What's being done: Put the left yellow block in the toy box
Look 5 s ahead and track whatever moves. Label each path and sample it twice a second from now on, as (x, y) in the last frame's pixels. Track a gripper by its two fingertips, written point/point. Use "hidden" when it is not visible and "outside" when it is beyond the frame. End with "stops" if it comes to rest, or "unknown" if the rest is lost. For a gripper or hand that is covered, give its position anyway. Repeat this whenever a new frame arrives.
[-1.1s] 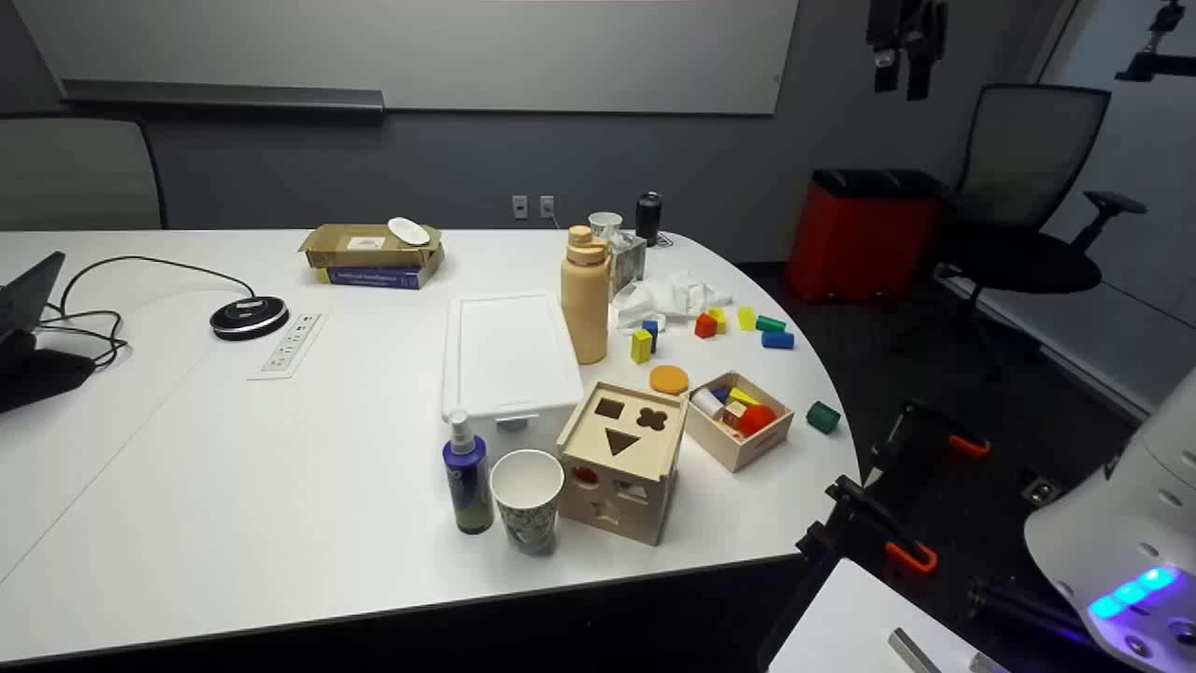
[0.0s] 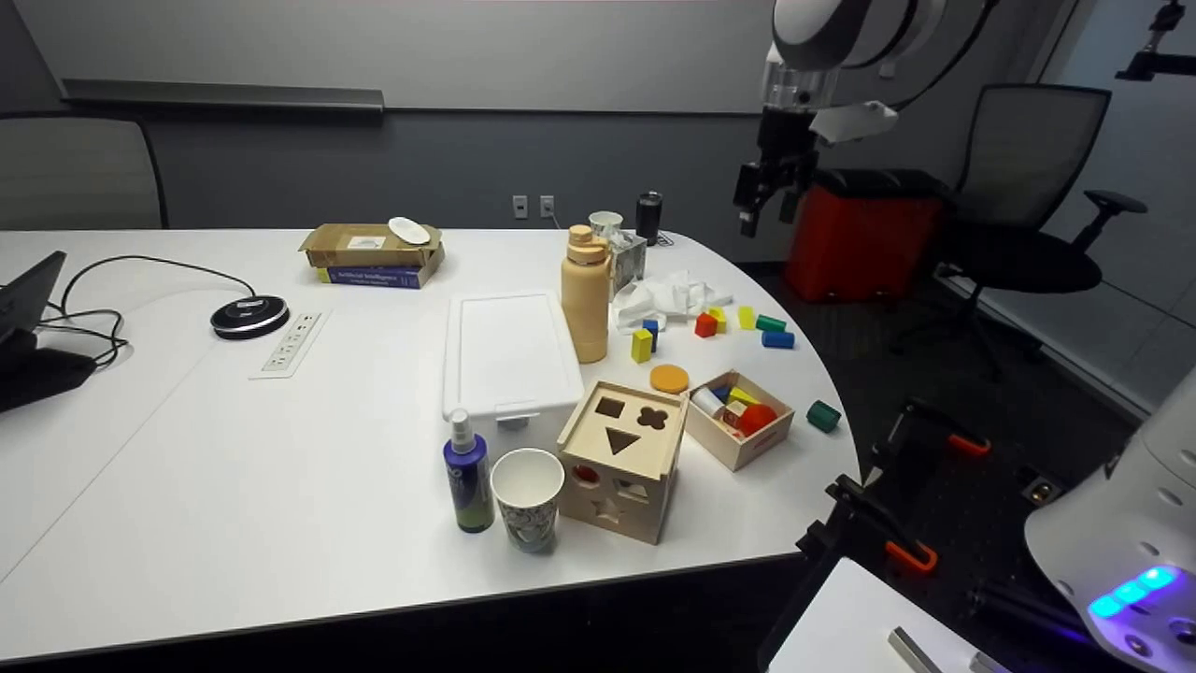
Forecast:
yellow rectangular block: (641, 346) (641, 346) (641, 346) (641, 346) (641, 346) (641, 346) (639, 346) (656, 340) (673, 334) (684, 348) (682, 368)
gripper: (785, 221)/(750, 234) (713, 301)/(682, 320) (668, 313)/(637, 333) (662, 327)/(632, 348) (660, 334)/(630, 354) (650, 344)/(636, 353) (648, 345)/(637, 352) (665, 338)/(654, 345) (685, 329)/(675, 339) (695, 341)/(690, 354) (693, 362)/(692, 377)

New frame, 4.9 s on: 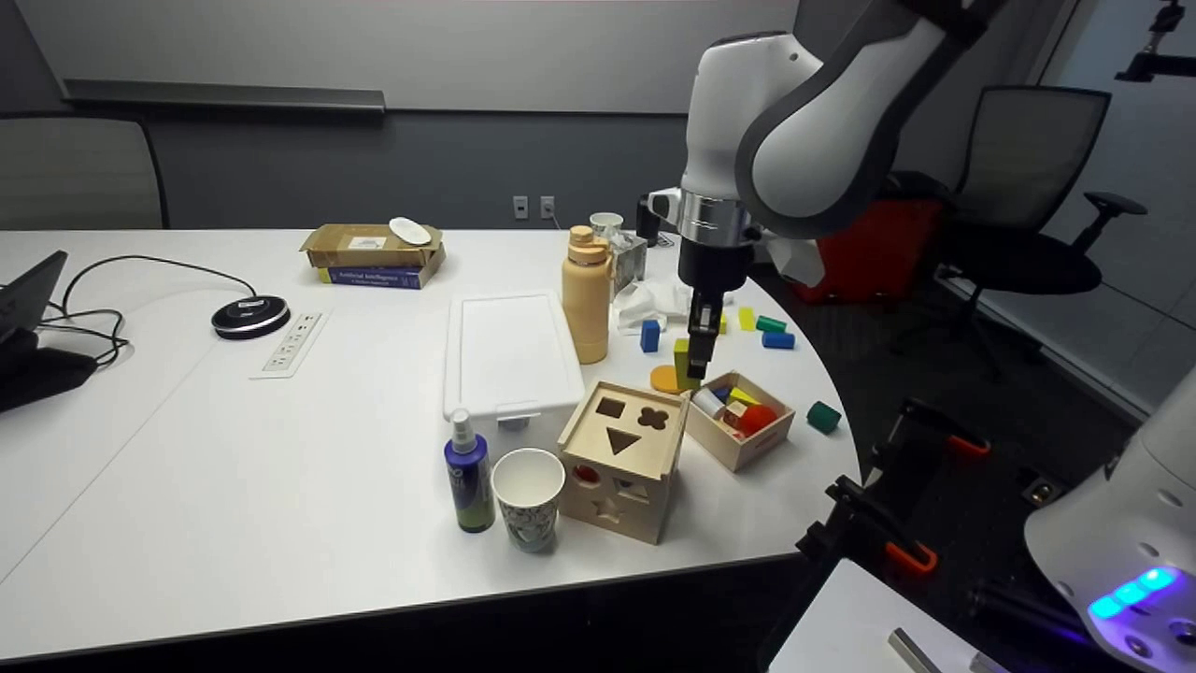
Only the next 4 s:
yellow rectangular block: (688, 365) (667, 378) (632, 380) (624, 384) (616, 388) (609, 393) hidden hidden hidden
gripper: (696, 359)/(695, 373) (675, 374)/(673, 389) (643, 374)/(639, 388) (636, 380)/(632, 393) (626, 387)/(622, 401) (619, 388)/(616, 401) (620, 387)/(615, 406) (620, 368)/(609, 405) (618, 345)/(606, 382)

